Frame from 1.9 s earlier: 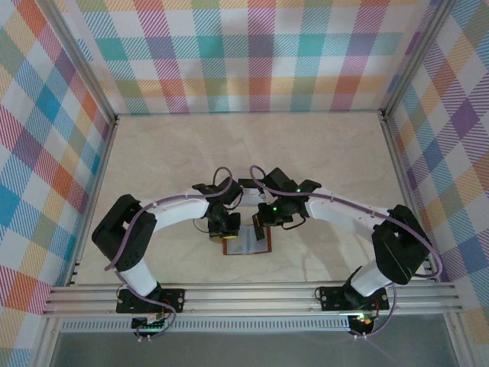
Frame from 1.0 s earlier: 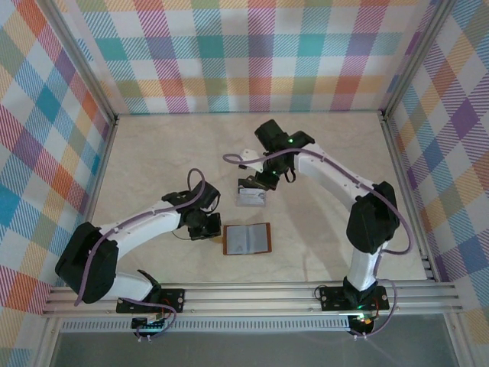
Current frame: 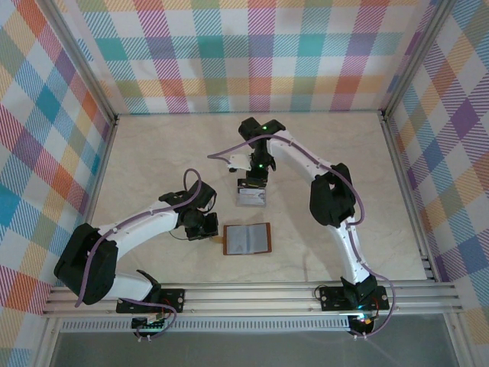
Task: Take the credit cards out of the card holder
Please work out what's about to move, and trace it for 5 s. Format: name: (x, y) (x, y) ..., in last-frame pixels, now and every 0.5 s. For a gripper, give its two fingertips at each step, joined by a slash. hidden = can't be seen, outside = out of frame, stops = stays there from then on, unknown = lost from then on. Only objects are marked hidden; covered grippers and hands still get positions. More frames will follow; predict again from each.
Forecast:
robot's left gripper: (215, 232)/(217, 231) (215, 232)/(217, 232) (219, 231)/(221, 231) (223, 234)/(224, 233) (225, 235)/(226, 234) (224, 236)/(225, 236) (225, 236)/(225, 236) (224, 236)/(225, 236) (225, 236)/(225, 236) (225, 236)/(225, 236) (231, 232)/(231, 232)
robot's right gripper: (256, 180)/(256, 177) (256, 176)/(256, 168) (256, 179)/(262, 172) (246, 208)/(251, 207) (238, 222)/(241, 222) (231, 231)/(234, 231) (233, 233)/(239, 233) (238, 231)/(250, 230) (244, 233)/(259, 231) (258, 232)/(273, 228) (259, 229)/(273, 226)

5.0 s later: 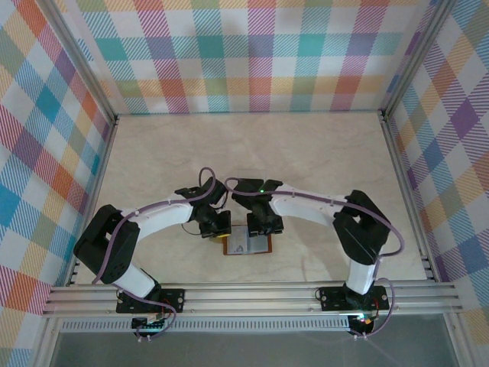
white credit card with grey picture: (238, 239) (238, 239) (238, 239) (238, 239) (238, 239) (239, 239) (240, 239) (240, 239) (240, 239) (244, 238) (250, 237)
robot's right gripper: (258, 229)/(272, 226) (246, 230)/(249, 230) (242, 233)/(248, 233) (246, 233)/(252, 233) (243, 232)/(247, 232) (243, 231)/(250, 231) (244, 228)/(251, 229) (247, 229)/(253, 230) (246, 232)/(251, 232) (247, 232)/(249, 232) (258, 228)/(259, 228)

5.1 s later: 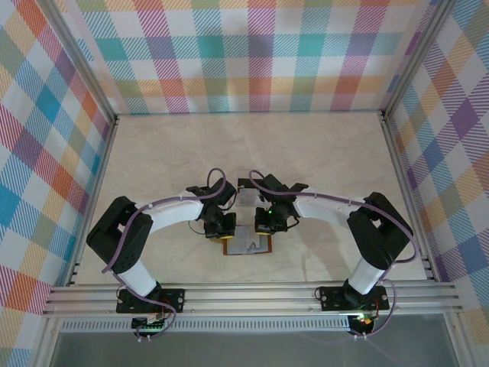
white credit card with grey picture: (251, 237) (255, 236) (256, 233) (257, 229) (255, 211) (253, 197) (253, 196) stops
robot's left gripper: (233, 234)/(234, 234) (233, 234)/(234, 234) (234, 234)/(234, 234) (232, 234)/(233, 234) (229, 230)/(231, 230) (225, 233)/(226, 233) (220, 232)/(222, 232) (220, 232)/(221, 232) (219, 233)/(221, 233) (223, 232)/(225, 232) (226, 235)/(227, 235)
robot's right gripper: (261, 227)/(262, 227) (264, 227)/(265, 227) (255, 225)/(259, 225) (259, 223)/(260, 223) (258, 199)/(259, 199) (256, 184)/(256, 184) (255, 182)/(255, 181) (252, 188)/(252, 188) (252, 186)/(252, 179) (253, 179)/(257, 171) (254, 208)/(258, 207)

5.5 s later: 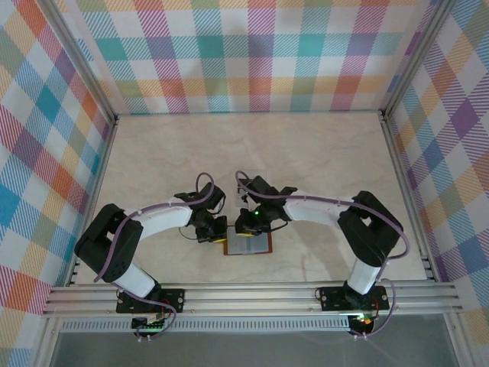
robot's left gripper: (226, 237)/(227, 237) (226, 237)/(227, 237) (226, 237)/(226, 237) (226, 237)/(226, 237) (226, 237)/(226, 237) (226, 237)/(226, 237) (228, 230)/(228, 230) (236, 232)/(236, 232) stops
robot's right gripper: (239, 228)/(242, 229) (233, 234)/(238, 234) (238, 235)/(246, 234) (242, 235)/(255, 233) (245, 234)/(259, 231) (260, 237)/(274, 233) (258, 231)/(272, 228) (248, 231)/(252, 232) (243, 234)/(247, 234) (245, 233)/(250, 233) (247, 232)/(252, 232)

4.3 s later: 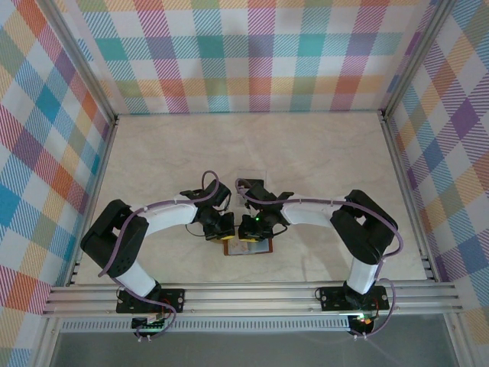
pale pink patterned credit card: (238, 240) (239, 240) (239, 240) (239, 240) (241, 240) (251, 240) (255, 240) (254, 238) (255, 237) (261, 213) (258, 193)
robot's left gripper: (235, 235)/(235, 235) (234, 234)/(234, 234) (233, 235)/(233, 235) (233, 235)/(234, 235) (234, 235)/(234, 235) (234, 235)/(234, 235) (234, 235)/(234, 235) (234, 235)/(235, 235) (233, 235)/(234, 235) (229, 230)/(231, 230) (220, 232)/(222, 232)
robot's right gripper: (244, 234)/(248, 234) (247, 234)/(252, 234) (246, 233)/(251, 234) (244, 235)/(247, 235) (249, 233)/(249, 233) (261, 234)/(262, 234) (265, 232)/(265, 232) (258, 231)/(261, 231) (259, 229)/(260, 229) (266, 204)/(267, 204) (263, 186)/(263, 185)

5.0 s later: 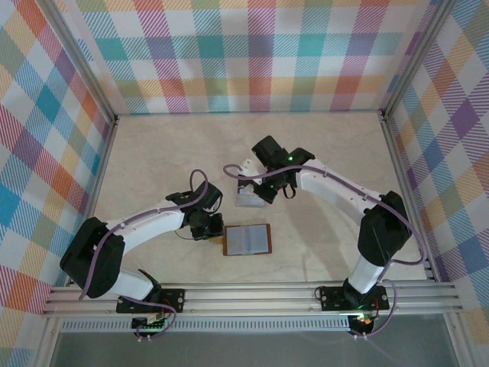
pale pink patterned credit card: (258, 193) (259, 175) (256, 172) (255, 175) (254, 173) (254, 180) (254, 181) stops
robot's right gripper: (263, 186)/(263, 185) (261, 167)/(261, 167) (258, 166)/(258, 165) (258, 171)/(258, 167) (256, 163)/(257, 155) (258, 176)/(259, 163) (259, 173)/(261, 159) (257, 175)/(259, 161) (260, 178)/(261, 165) (257, 175)/(259, 161) (257, 182)/(258, 165)

